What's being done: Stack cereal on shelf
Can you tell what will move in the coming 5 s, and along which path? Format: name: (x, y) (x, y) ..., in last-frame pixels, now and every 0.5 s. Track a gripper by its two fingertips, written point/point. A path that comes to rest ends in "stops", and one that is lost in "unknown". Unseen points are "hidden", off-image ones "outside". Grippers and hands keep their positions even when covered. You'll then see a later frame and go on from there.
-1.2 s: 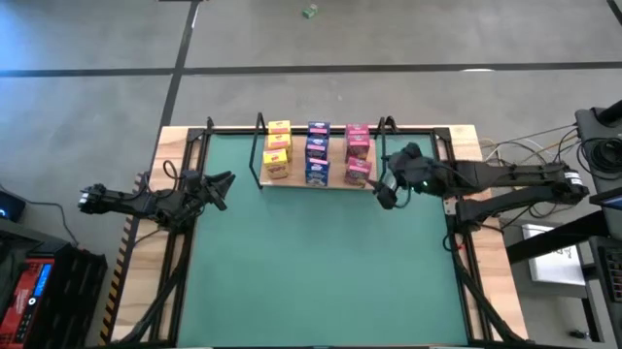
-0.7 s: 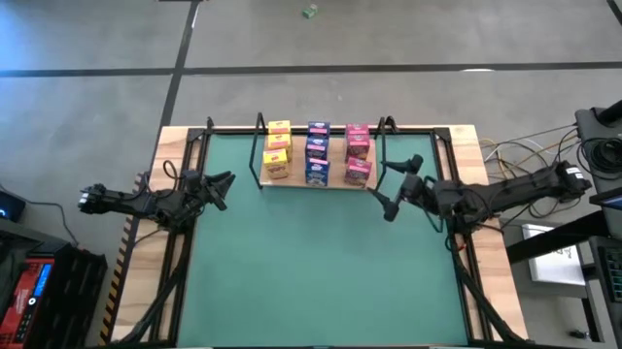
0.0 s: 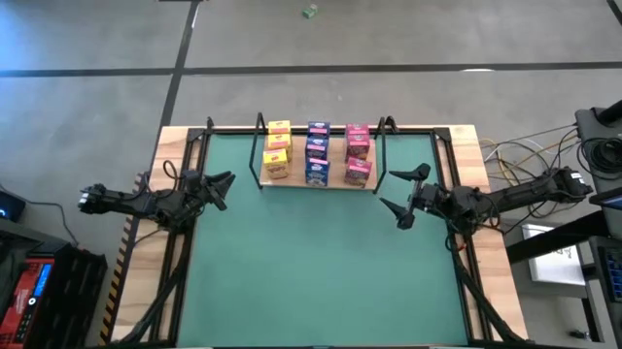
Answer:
robot's right gripper: (381, 197)/(389, 172) (389, 199)/(397, 174) (391, 203)/(395, 181) (398, 198)/(401, 177) (398, 198)/(401, 177) (398, 196)/(402, 176) (398, 188)/(404, 169) stops

